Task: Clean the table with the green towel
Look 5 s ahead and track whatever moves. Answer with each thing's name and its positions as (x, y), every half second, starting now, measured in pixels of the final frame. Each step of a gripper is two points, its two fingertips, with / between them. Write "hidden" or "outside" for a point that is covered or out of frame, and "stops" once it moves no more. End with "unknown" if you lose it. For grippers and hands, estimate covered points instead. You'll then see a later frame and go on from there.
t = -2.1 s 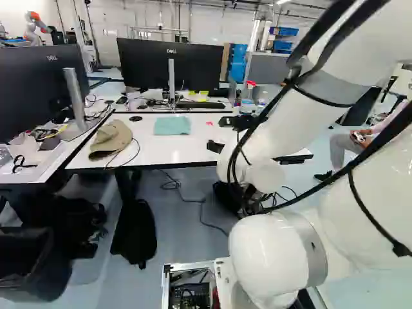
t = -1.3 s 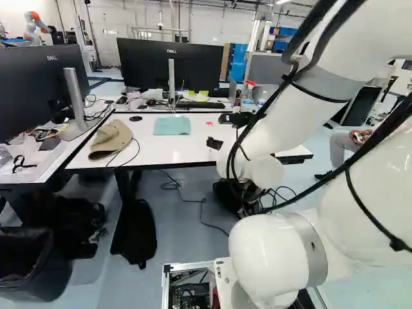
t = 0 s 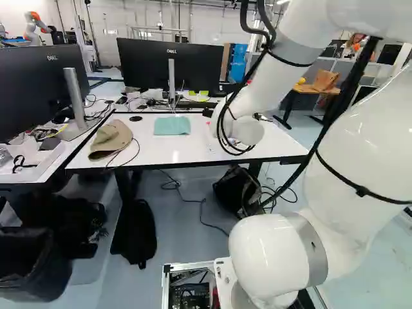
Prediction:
robot's right gripper: (207, 110)/(232, 110) (202, 106)/(226, 106) (196, 103)/(219, 103) (189, 102)/(211, 101) (183, 104)/(204, 104) (177, 110)/(198, 110) (169, 117)/(190, 117) (163, 124)/(184, 122) (167, 124)/(179, 123) (172, 124)/(174, 124) (172, 119)/(174, 119)

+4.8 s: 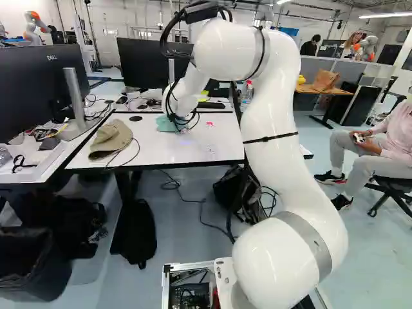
green towel: (172, 124) (173, 120) (175, 115) (184, 114) (192, 114) (200, 115) (207, 117) (210, 121) (210, 123) (211, 124) (215, 123)
robot's right gripper: (172, 121)/(174, 121) (171, 115)/(174, 115) (176, 111)/(178, 111) (184, 112)/(187, 112) (192, 112)/(195, 112) (201, 112)/(203, 112) (208, 114)/(211, 114) (211, 119)/(214, 119) (211, 122)/(213, 122) (211, 125)/(214, 125) (218, 124)/(220, 124)

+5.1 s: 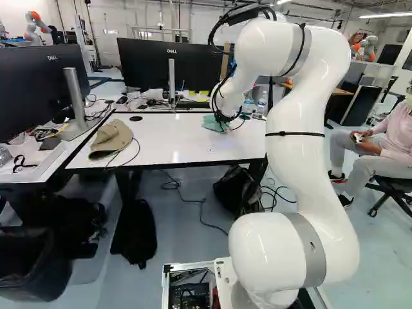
robot's right gripper: (219, 124)/(221, 124) (220, 121)/(222, 121) (213, 120)/(216, 120) (208, 121)/(210, 121) (206, 124)/(208, 124) (212, 126)/(215, 126) (219, 125)/(221, 125) (221, 122)/(223, 122) (216, 120)/(218, 120) (210, 121)/(212, 121) (207, 124)/(210, 124)

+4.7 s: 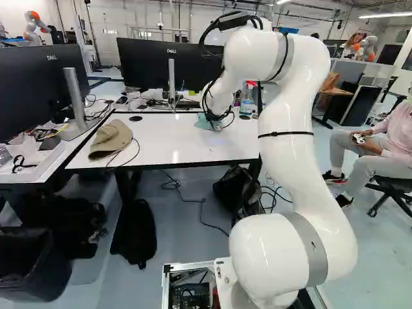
green towel: (209, 122) (209, 124) (211, 125) (212, 124) (205, 120) (198, 119) (191, 121) (189, 122) (190, 118) (195, 115) (199, 114)
robot's right gripper: (209, 122)/(211, 122) (208, 125)/(211, 125) (215, 126)/(218, 126) (213, 123)/(215, 123) (205, 117)/(208, 117) (198, 117)/(201, 117) (191, 119)/(194, 119) (190, 119)/(192, 119) (190, 113)/(192, 113) (194, 110)/(196, 111) (201, 110)/(204, 110)

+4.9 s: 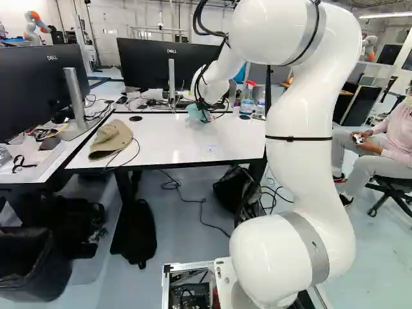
green towel: (199, 113) (201, 115) (202, 118) (202, 122) (200, 123) (197, 124) (191, 123) (189, 120) (193, 121) (193, 123) (192, 126)
robot's right gripper: (200, 110)/(203, 110) (203, 111)/(206, 111) (203, 117)/(205, 117) (203, 120)/(205, 120) (202, 122)/(204, 122) (197, 124)/(199, 124) (190, 122)/(192, 122) (191, 119)/(193, 119) (195, 121)/(197, 121) (197, 124)/(199, 124) (195, 127)/(198, 127)

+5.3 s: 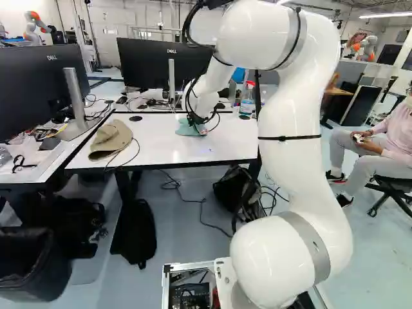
green towel: (191, 127) (188, 124) (190, 123) (194, 123) (192, 119) (184, 117) (177, 118) (172, 119) (171, 117) (169, 112) (165, 113)
robot's right gripper: (191, 126)/(194, 126) (187, 123)/(189, 123) (192, 122)/(194, 122) (197, 123)/(199, 123) (193, 117)/(196, 117) (185, 114)/(188, 114) (177, 115)/(180, 115) (172, 116)/(175, 116) (172, 115)/(175, 115) (170, 108)/(173, 108) (166, 111)/(168, 111)

